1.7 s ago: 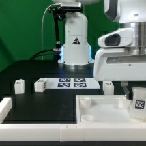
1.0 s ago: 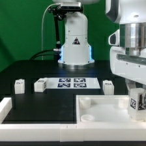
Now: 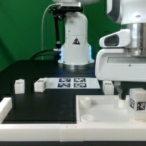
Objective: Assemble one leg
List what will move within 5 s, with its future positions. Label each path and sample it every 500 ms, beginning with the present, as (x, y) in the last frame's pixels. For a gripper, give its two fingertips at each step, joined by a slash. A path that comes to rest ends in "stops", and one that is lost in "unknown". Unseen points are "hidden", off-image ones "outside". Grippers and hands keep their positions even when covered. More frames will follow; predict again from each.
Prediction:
gripper: (126, 99)/outside (127, 100)/outside (130, 101)/outside (132, 100)/(145, 100) (133, 98)/(144, 101) (134, 98)/(143, 102) (124, 97)/outside (124, 99)/outside (127, 100)/(145, 99) (130, 99)/(143, 100) (132, 98)/(145, 101)

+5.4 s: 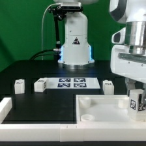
white table leg with tags: (138, 105) (137, 106) (137, 106) (137, 106) (137, 106) (134, 105) (138, 106) (138, 105) (136, 105) stops
white square tabletop: (112, 112) (112, 112) (112, 112) (112, 112) (112, 112) (108, 111) (112, 112) (111, 111) stops
gripper: (134, 98)/(142, 101) (132, 97)/(145, 103) (124, 98)/outside (120, 100)/outside (121, 100)/outside (127, 100)/(140, 101) (133, 100)/(144, 102) (136, 100)/(141, 103) (135, 98)/(143, 104) (128, 97)/outside (124, 99)/outside

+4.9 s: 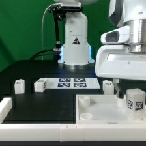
white table leg with tags: (136, 105) (136, 105) (136, 105) (136, 105) (136, 105) (136, 105) (136, 105) (136, 105) (136, 105) (133, 104) (126, 103)
white square tabletop: (111, 111) (111, 111) (111, 111) (111, 111) (111, 111) (111, 111) (111, 111) (111, 111) (111, 111) (108, 109) (102, 107)
gripper: (124, 98)/outside (123, 100)/outside (123, 100)/outside (118, 93)/(145, 95) (109, 86)/(138, 85) (107, 87)/(135, 85) (122, 81)/outside (126, 98)/outside (121, 99)/outside (125, 99)/(142, 99) (126, 99)/(139, 99)

